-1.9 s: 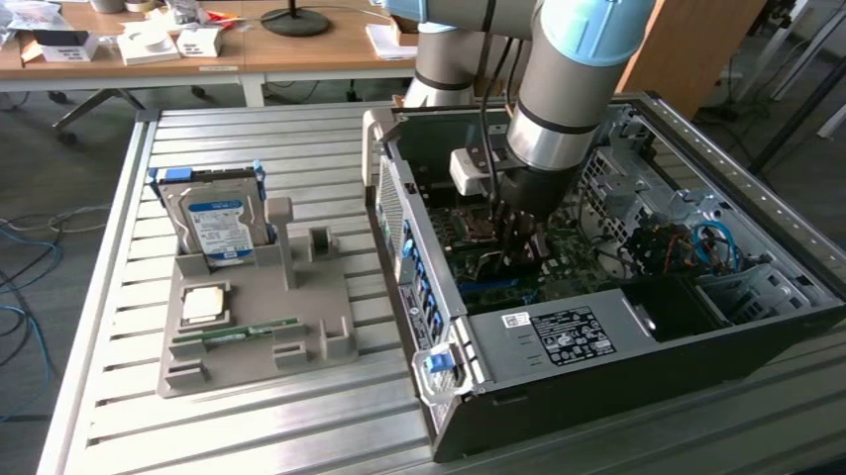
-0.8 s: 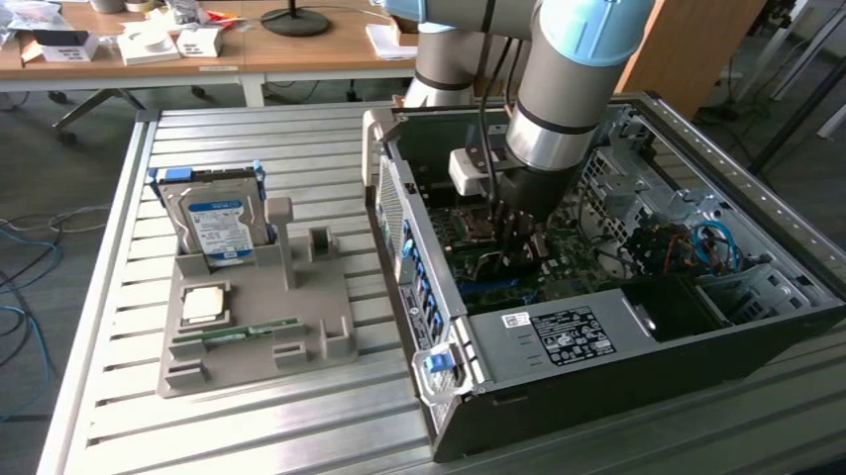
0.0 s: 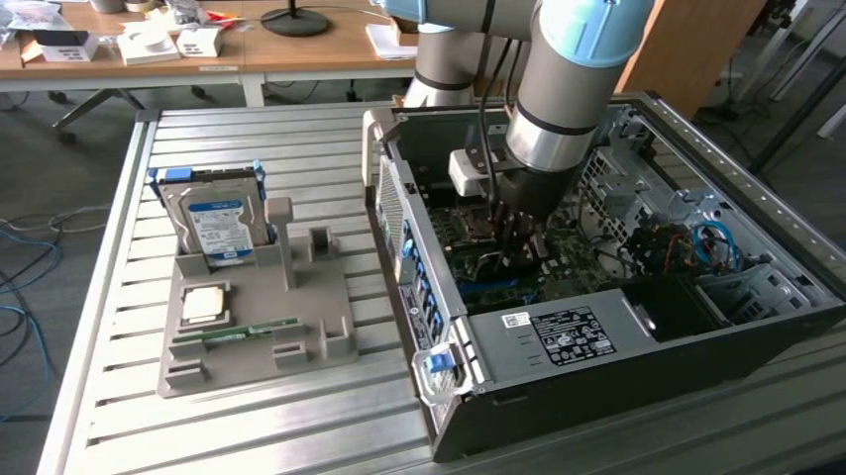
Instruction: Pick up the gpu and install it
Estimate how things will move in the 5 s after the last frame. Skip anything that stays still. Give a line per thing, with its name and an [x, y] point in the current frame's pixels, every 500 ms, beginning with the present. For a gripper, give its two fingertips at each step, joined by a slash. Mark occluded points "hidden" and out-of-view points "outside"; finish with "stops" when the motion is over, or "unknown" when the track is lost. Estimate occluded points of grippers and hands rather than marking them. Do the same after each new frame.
gripper: [468, 276]/[472, 287] [467, 275]/[473, 289] [467, 273]/[474, 290] [469, 268]/[476, 285] [474, 258]/[481, 275] [479, 246]/[487, 263] [485, 233]/[492, 251] [488, 225]/[496, 242] stops

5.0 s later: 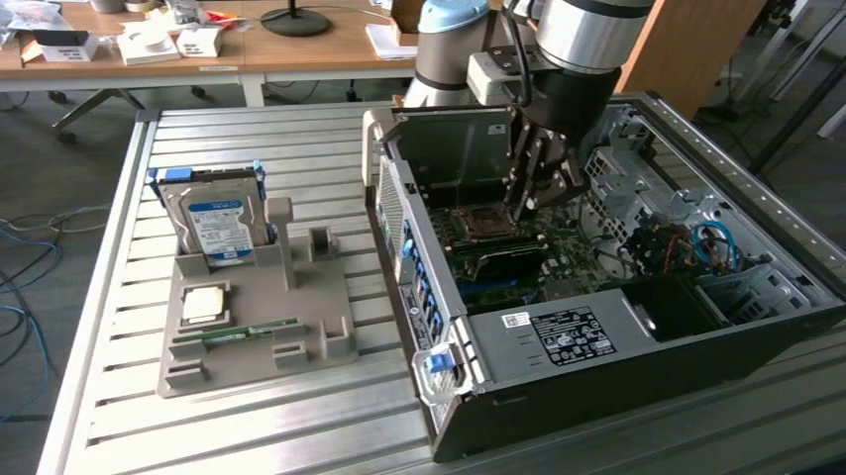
gripper: [489, 222]/[497, 240] [490, 225]/[496, 237] [493, 231]/[493, 231] [493, 231]/[493, 231] [493, 231]/[493, 231] [492, 234]/[492, 234] [490, 237]/[490, 238] [489, 241]/[489, 241] [486, 246]/[486, 247] stops

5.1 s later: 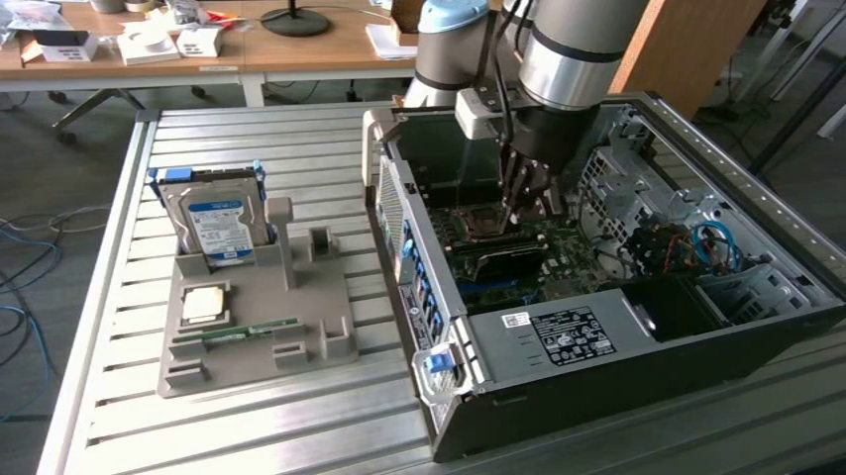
gripper: [481, 249]/[481, 249] [477, 249]/[477, 249] [475, 252]/[475, 253] [473, 256]/[473, 257] [472, 257]/[472, 258] [467, 256]/[467, 257] [465, 259]/[465, 260] [464, 261]/[464, 261] stops

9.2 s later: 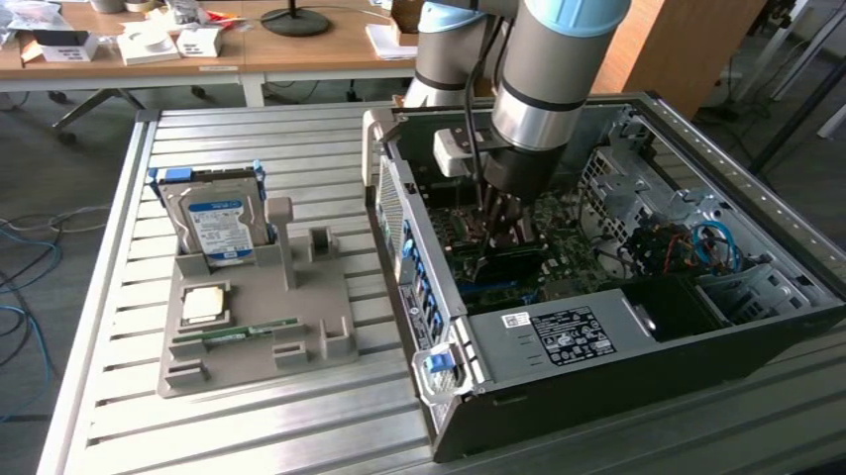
gripper: [460, 269]/[460, 269] [459, 269]/[460, 270] [459, 270]/[459, 270] [459, 270]/[459, 270] [459, 271]/[459, 271] [459, 271]/[459, 271] [460, 266]/[460, 267] [463, 258]/[464, 259] [467, 250]/[467, 251] [469, 244]/[469, 244] [470, 242]/[470, 242]

